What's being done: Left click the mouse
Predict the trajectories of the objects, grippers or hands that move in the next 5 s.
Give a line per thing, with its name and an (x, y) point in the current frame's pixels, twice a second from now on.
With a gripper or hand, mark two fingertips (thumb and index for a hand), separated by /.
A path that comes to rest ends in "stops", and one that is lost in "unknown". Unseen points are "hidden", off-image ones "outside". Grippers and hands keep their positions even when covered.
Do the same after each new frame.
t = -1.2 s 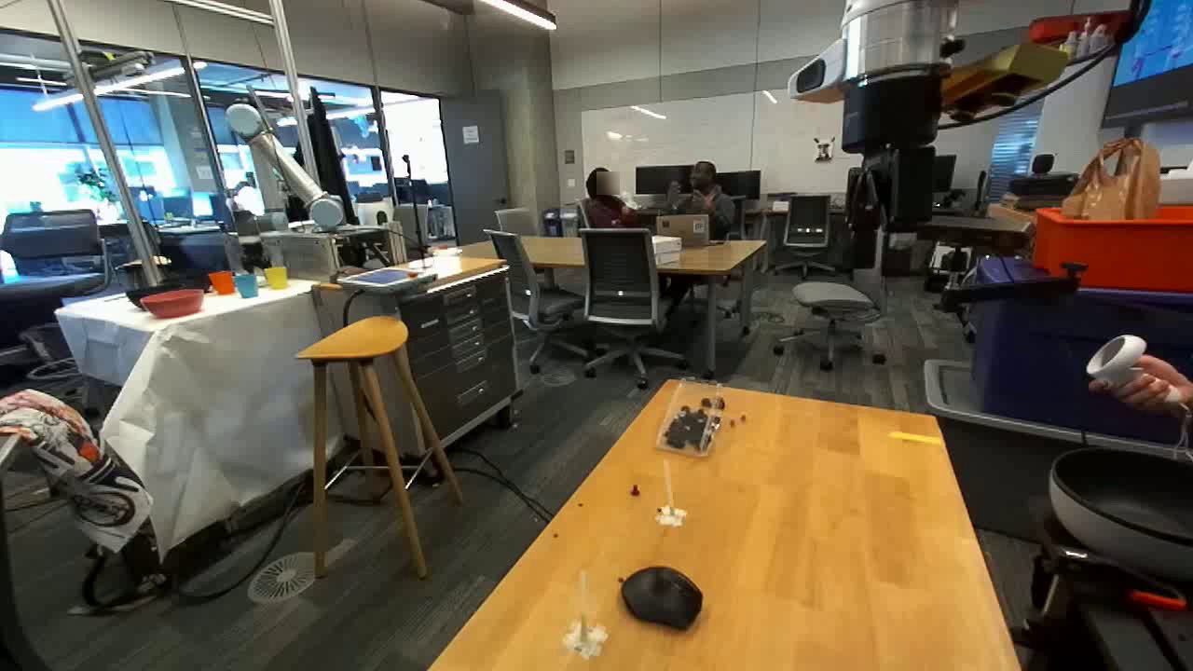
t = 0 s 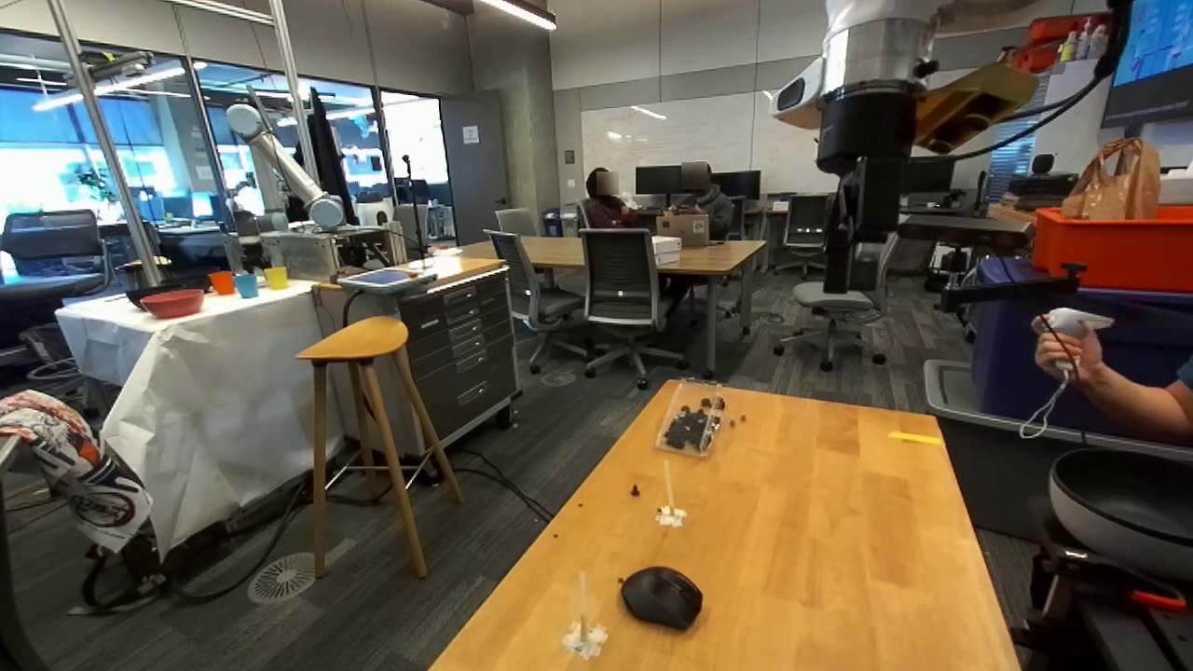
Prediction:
human hand: (1083, 326)/(1036, 324) (1055, 359)/(1008, 353) (1048, 401)/(1001, 393) (1045, 437)/(1001, 428) (1039, 463)/(996, 453) (1031, 484)/(988, 473) (1025, 499)/(983, 489) (1025, 501)/(984, 494) (1037, 476)/(995, 470) (1062, 423)/(1018, 417) (1082, 371)/(1036, 366)
gripper: (836, 294)/(860, 293) (775, 355)/(780, 369) (748, 403)/(741, 432) (730, 457)/(724, 485) (713, 513)/(713, 517) (699, 549)/(699, 550) (685, 566)/(685, 567) (681, 576)/(681, 576) (678, 575)/(678, 575) (670, 564)/(670, 564) (655, 502)/(655, 502)

